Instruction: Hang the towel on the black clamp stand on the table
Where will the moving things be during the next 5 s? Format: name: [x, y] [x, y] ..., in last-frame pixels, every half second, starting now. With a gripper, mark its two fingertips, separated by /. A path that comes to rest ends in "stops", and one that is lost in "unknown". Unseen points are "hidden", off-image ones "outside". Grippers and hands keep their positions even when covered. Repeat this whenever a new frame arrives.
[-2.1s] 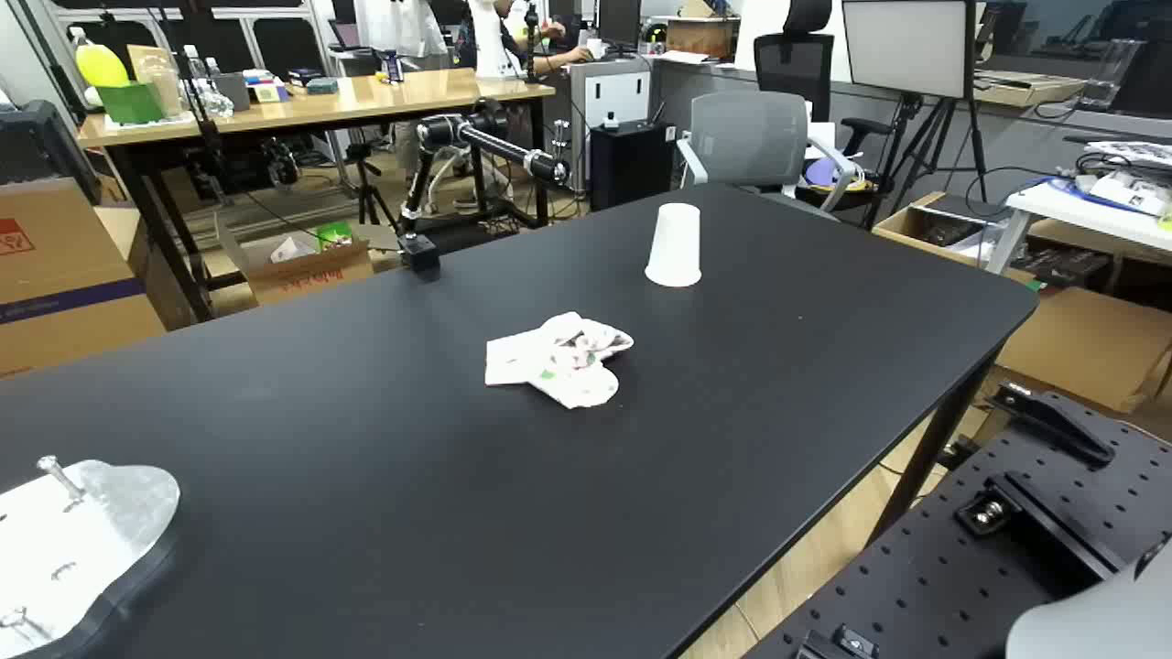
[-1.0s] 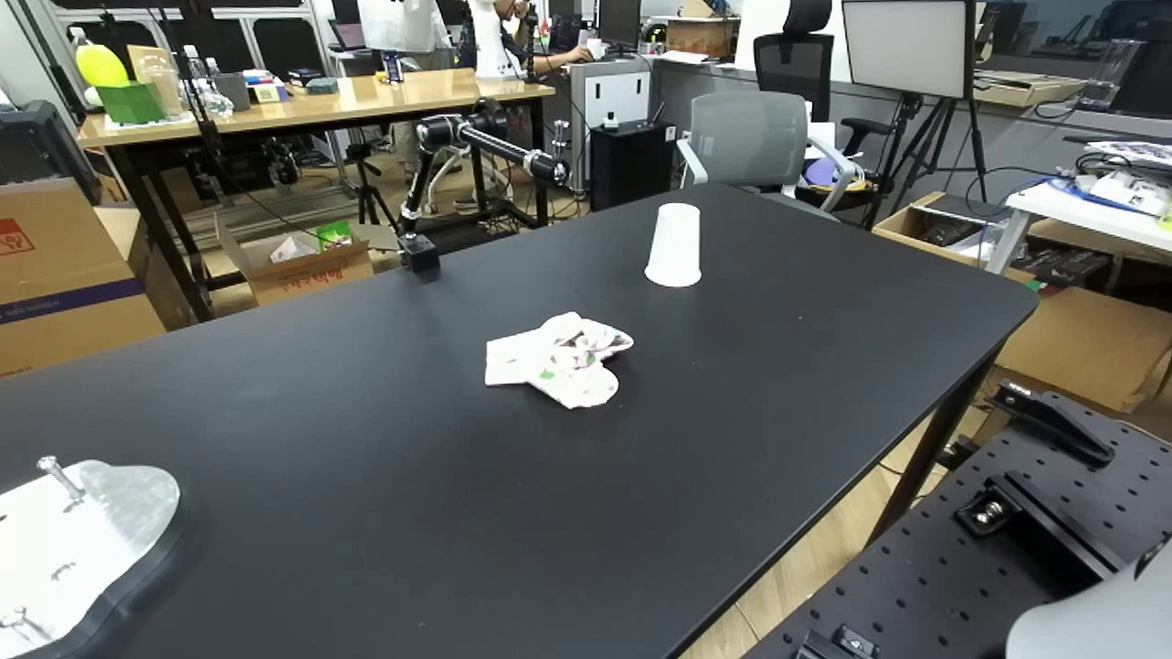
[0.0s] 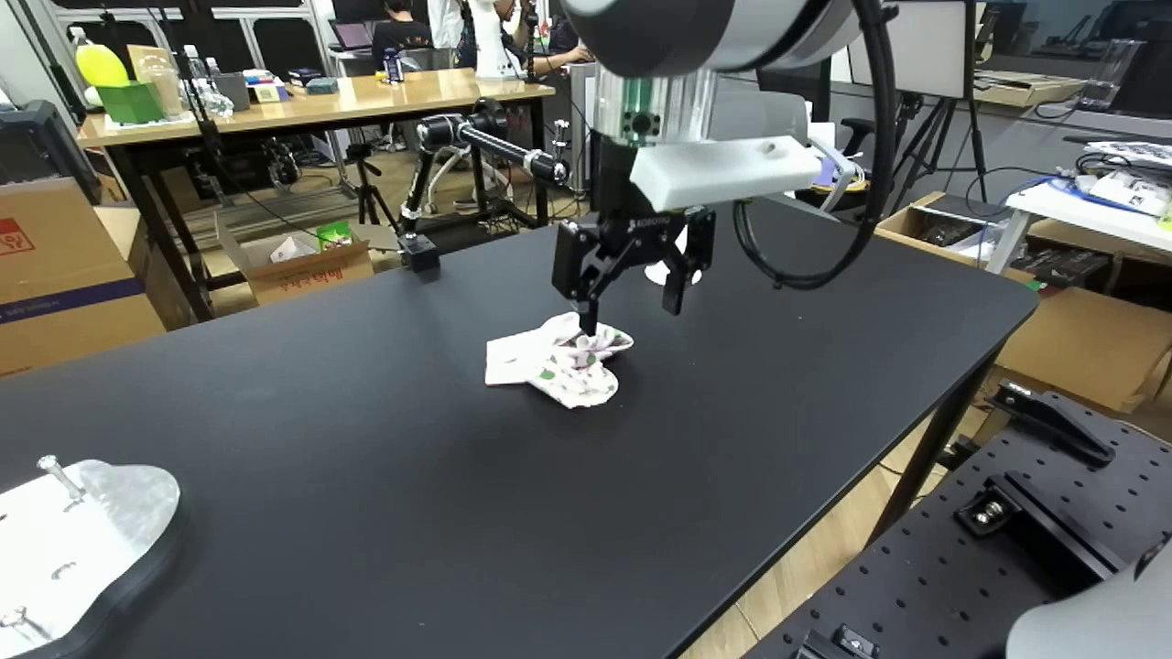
white patterned towel: [560, 359] [560, 359] [560, 359] [555, 360] [566, 343] [585, 317] [604, 291] [605, 130] [586, 87] [551, 92] [543, 101]
black two-finger gripper: [588, 333]/[672, 313] [590, 367]/[665, 342] [580, 371]/[645, 341] [576, 365]/[618, 349] [591, 335]/[619, 326] [615, 293]/[636, 285] [639, 251]/[652, 243] [632, 80]/[643, 76] [605, 46]/[618, 42] [571, 60]/[585, 54] [562, 75]/[576, 68]

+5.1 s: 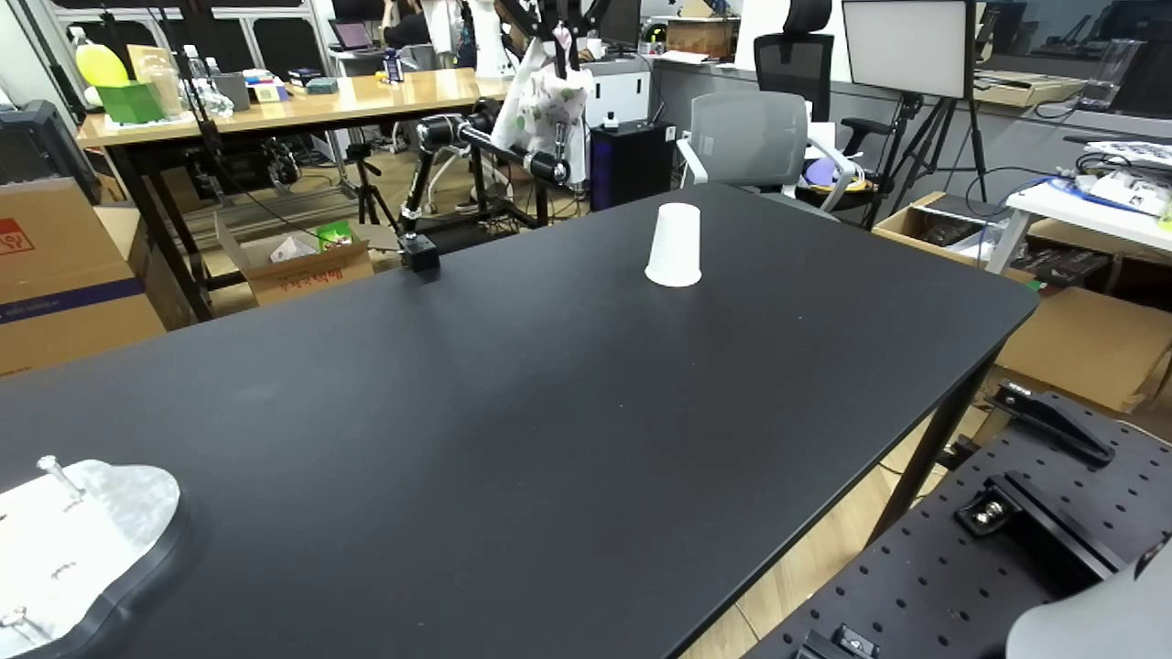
white patterned towel: [542, 103] [557, 117] [571, 131] [568, 133] [561, 129] [559, 134] [557, 141] [558, 234] [560, 328] [560, 341] [560, 341]
black two-finger gripper: [560, 77]/[575, 70] [578, 97]/[592, 88] [593, 124]/[608, 116] [592, 129]/[605, 122] [583, 125]/[596, 121] [569, 123]/[614, 116] [553, 121]/[635, 110] [546, 127]/[630, 117] [539, 133]/[625, 124] [552, 200]/[638, 193] [568, 277]/[654, 273]

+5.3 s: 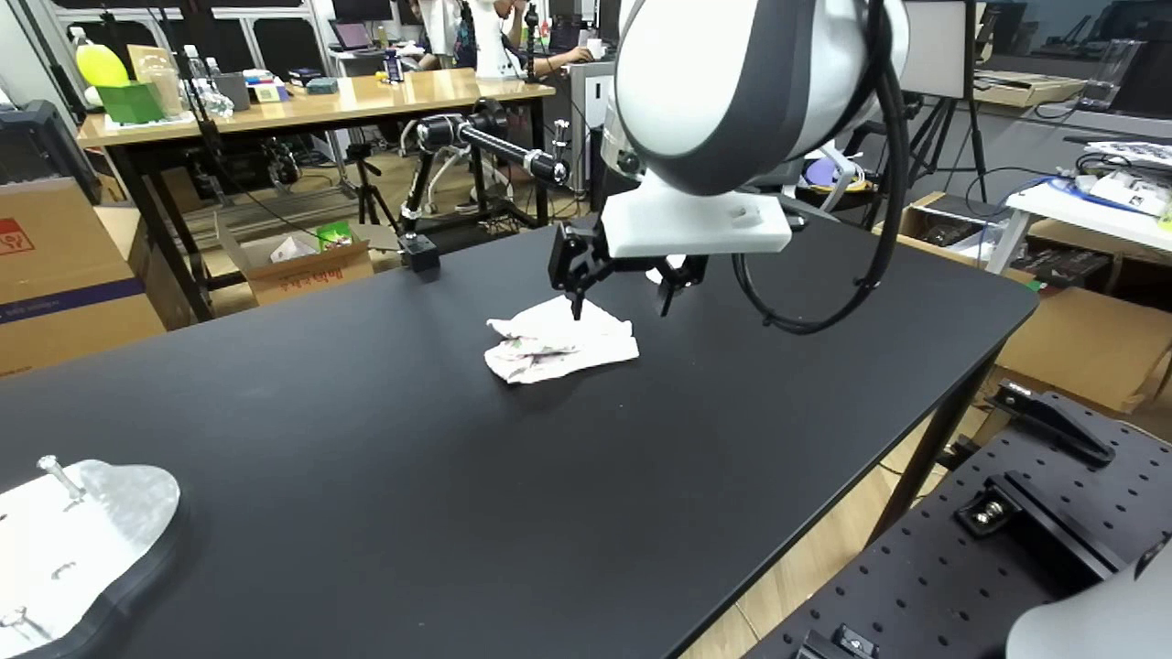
white patterned towel: [560, 341] [560, 341] [560, 342] [566, 342] [576, 341] [583, 312] [577, 171] [551, 91] [521, 89] [514, 90] [520, 98]
black two-finger gripper: [577, 318]/[663, 315] [551, 338]/[630, 333] [536, 346]/[587, 342] [545, 332]/[574, 329] [566, 305]/[585, 303] [582, 284]/[593, 282] outside outside outside outside outside

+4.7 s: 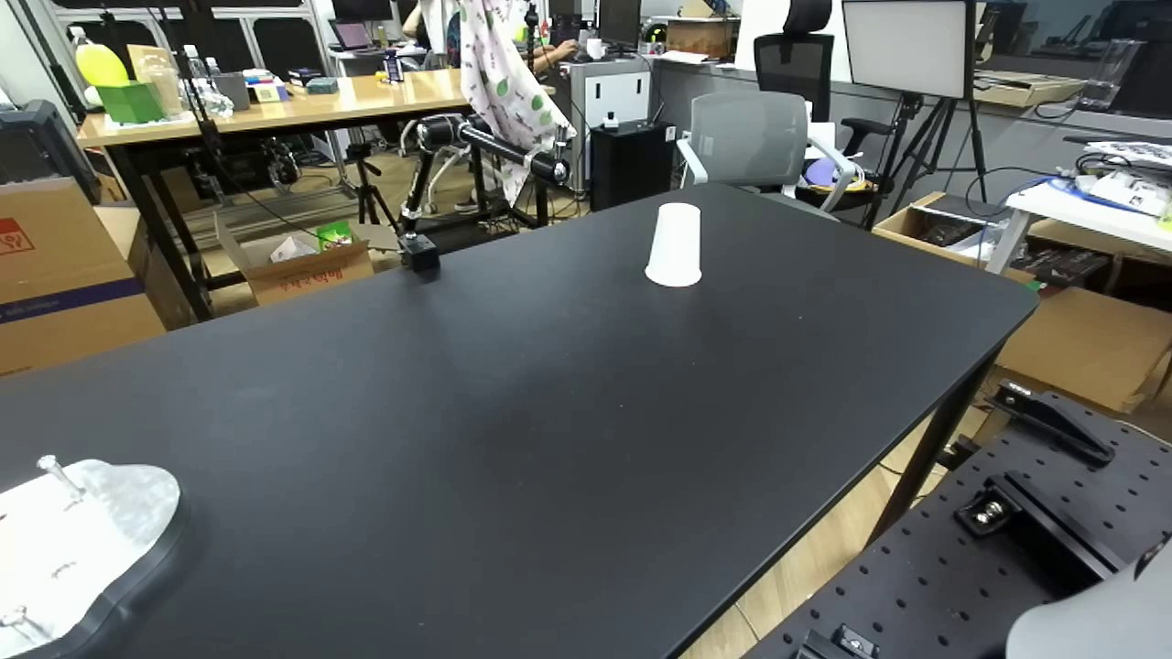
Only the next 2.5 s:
white patterned towel: [511, 90] [525, 102] [535, 125] [545, 148] [555, 172] [558, 175]
black two-finger gripper: outside outside outside outside [564, 121]/[579, 117] [547, 113]/[608, 103]

